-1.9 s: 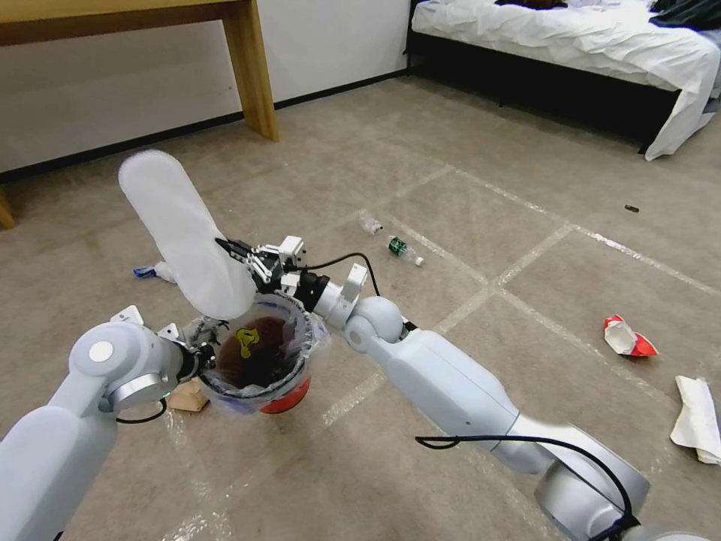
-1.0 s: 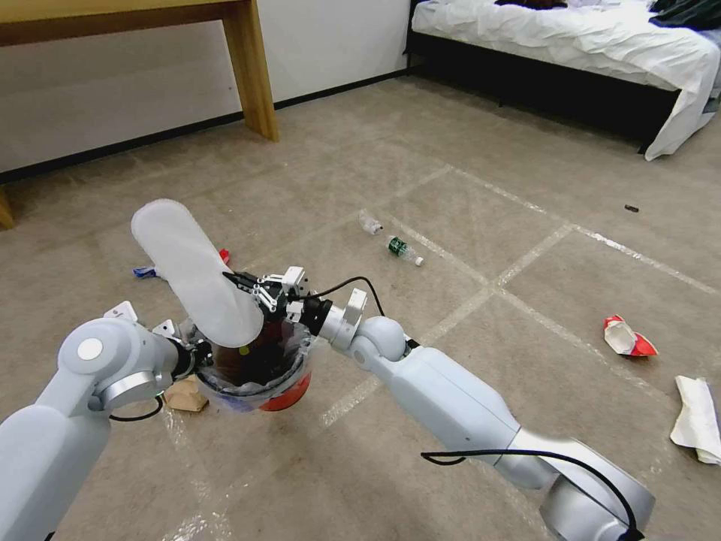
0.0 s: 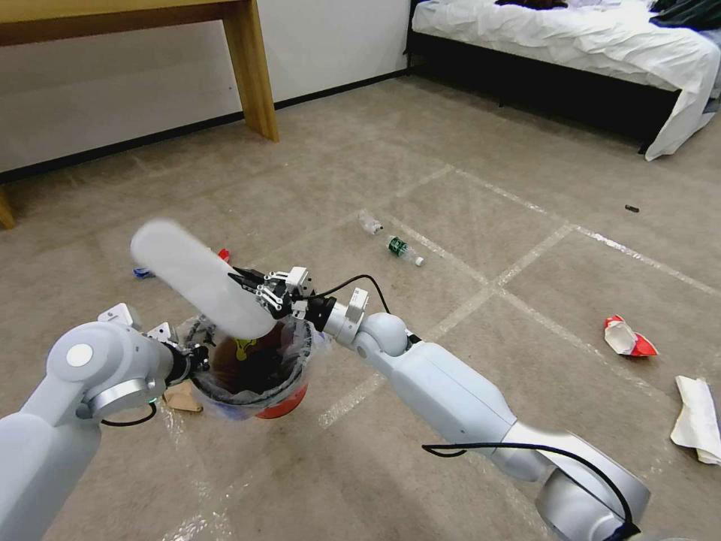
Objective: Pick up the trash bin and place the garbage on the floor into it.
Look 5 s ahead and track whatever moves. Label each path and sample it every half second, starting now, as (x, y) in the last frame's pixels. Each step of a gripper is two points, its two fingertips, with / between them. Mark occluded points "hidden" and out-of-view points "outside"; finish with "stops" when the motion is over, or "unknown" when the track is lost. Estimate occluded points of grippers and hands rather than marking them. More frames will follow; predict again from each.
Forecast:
red trash bin with plastic liner: (251, 358) (249, 352) (247, 343) (244, 338) (243, 336) (243, 333) (245, 331) (250, 337) (256, 345) (261, 343) (269, 337)
white slipper: (204, 280) (212, 303) (219, 322) (219, 319) (220, 317) (223, 317) (226, 316) (228, 321) (231, 329) (235, 328) (242, 323)
robot's left gripper: (208, 367)/(208, 367) (207, 364)/(207, 363) (205, 359)/(205, 359) (206, 356)/(206, 356) (204, 352)/(205, 352) (203, 350)/(203, 350) (205, 348)/(205, 348) (207, 353)/(207, 353) (210, 362)/(211, 361) (213, 362)/(213, 362) (222, 356)/(222, 355)
robot's right gripper: (240, 269)/(235, 275) (247, 262)/(226, 291) (250, 261)/(221, 301) (246, 264)/(218, 306) (253, 260)/(228, 303) (256, 275)/(240, 321) (257, 276)/(249, 326) (250, 216)/(237, 270) (368, 117)/(327, 148) (546, 166)/(492, 176) (618, 254)/(557, 253)

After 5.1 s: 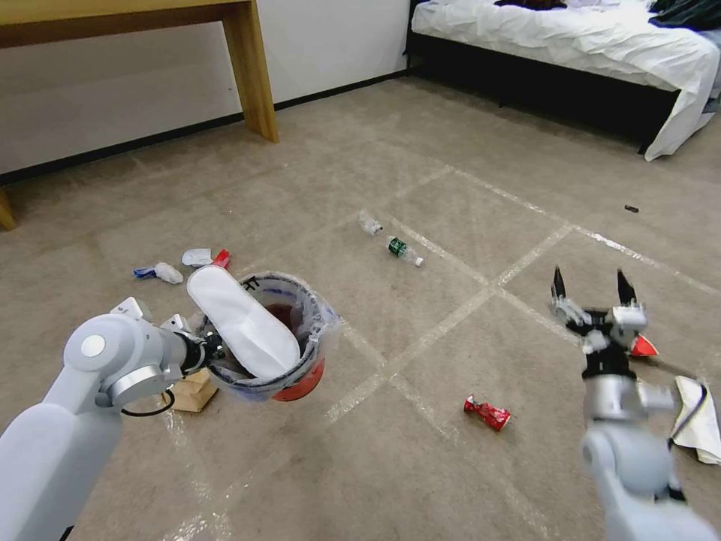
red trash bin with plastic liner: (270, 336) (271, 339) (272, 341) (272, 345) (271, 347) (272, 340) (276, 341) (277, 342) stops
white slipper: (243, 322) (245, 325) (246, 327) (246, 330) (245, 331) (247, 326) (252, 326) (252, 328) stops
robot's right gripper: (623, 277)/(561, 274) (633, 342)/(565, 335) (600, 331)/(546, 344) (543, 357)/(516, 391) (529, 369)/(525, 412) (524, 368)/(524, 412) (512, 374)/(513, 416) (499, 380)/(490, 416) (537, 400)/(523, 433) (533, 395)/(516, 424) (518, 392)/(501, 420)

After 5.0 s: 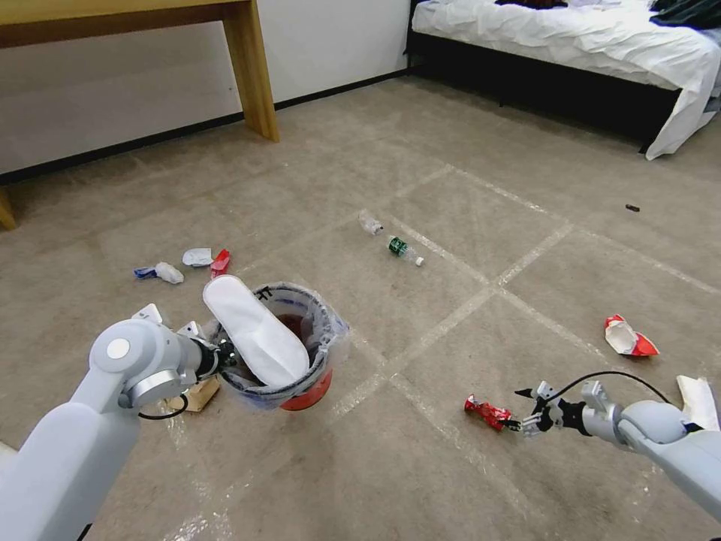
crushed red can: (488, 414) (488, 414) (488, 414) (488, 414) (488, 414) (486, 413) (484, 413) (482, 377) (480, 342) (474, 231) (389, 201)
robot's right gripper: (518, 392)/(501, 420) (509, 396)/(492, 424) (502, 391)/(484, 417) (494, 395)/(477, 420) (494, 398)/(477, 422) (493, 401)/(475, 425) (486, 405)/(475, 419) (480, 408)/(476, 414) (476, 361)/(471, 366) (471, 219)/(464, 223) (381, 191)/(374, 195)

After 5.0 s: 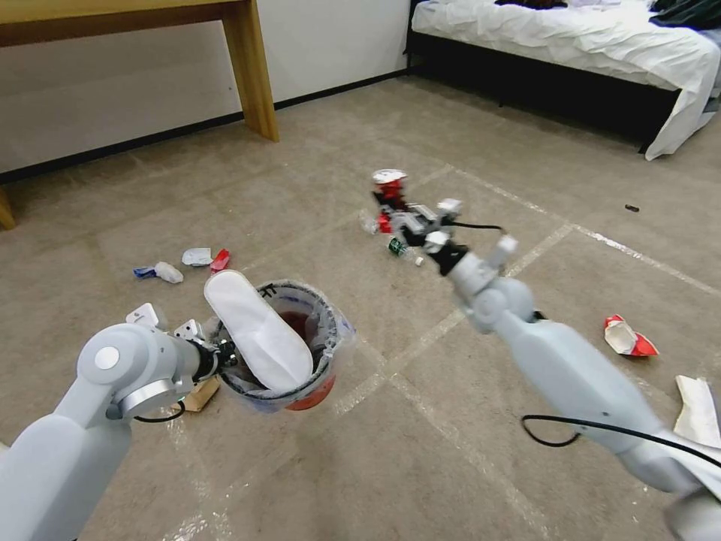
crushed red can: (389, 201) (284, 249) (265, 290) (263, 313) (265, 320) (263, 310) (262, 308) (268, 320) (291, 363) stops
robot's right gripper: (381, 191)/(374, 195) (281, 238)/(274, 245) (263, 282)/(256, 290) (260, 310)/(255, 319) (268, 314)/(263, 323) (263, 298)/(258, 308) (259, 302)/(254, 312) (260, 300)/(251, 322) (271, 289)/(253, 331) (268, 258)/(247, 300) (316, 84)/(278, 116)

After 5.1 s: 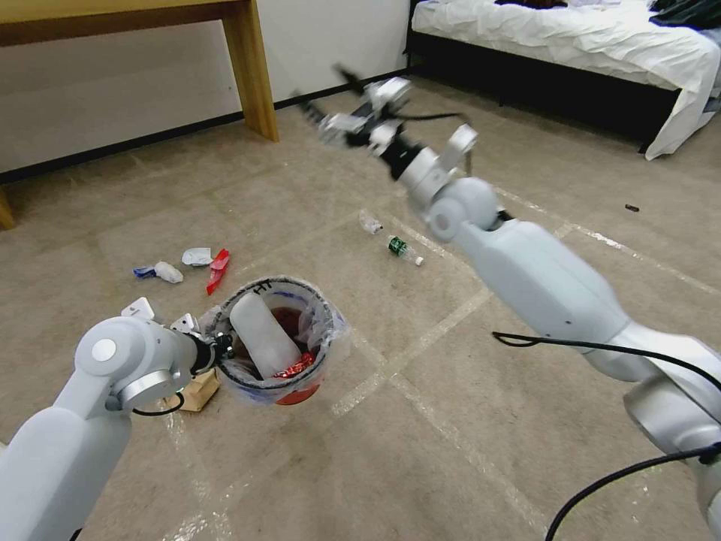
robot's right gripper: (360, 57)/(316, 80) (508, 147)/(457, 153) (560, 219)/(507, 218) (556, 277)/(502, 274) (538, 288)/(484, 289) (523, 292)/(469, 295) (520, 294)/(468, 298) (514, 296)/(462, 300) (511, 299)/(460, 303) stops

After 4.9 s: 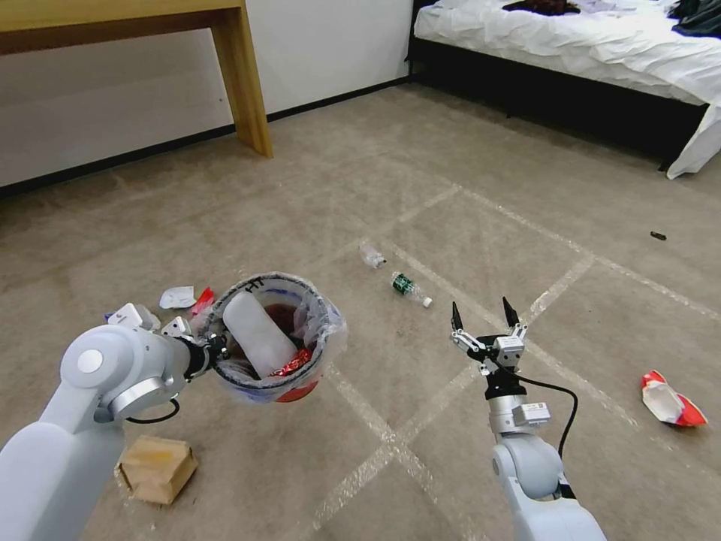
robot's right gripper: (506, 301)/(456, 305) (505, 300)/(455, 304) (504, 299)/(454, 303) (504, 299)/(454, 304) (502, 300)/(452, 305) (509, 292)/(459, 297) (501, 272)/(452, 282) (492, 252)/(460, 284) (463, 317)/(453, 352) (448, 365)/(449, 403) (468, 377)/(456, 412)

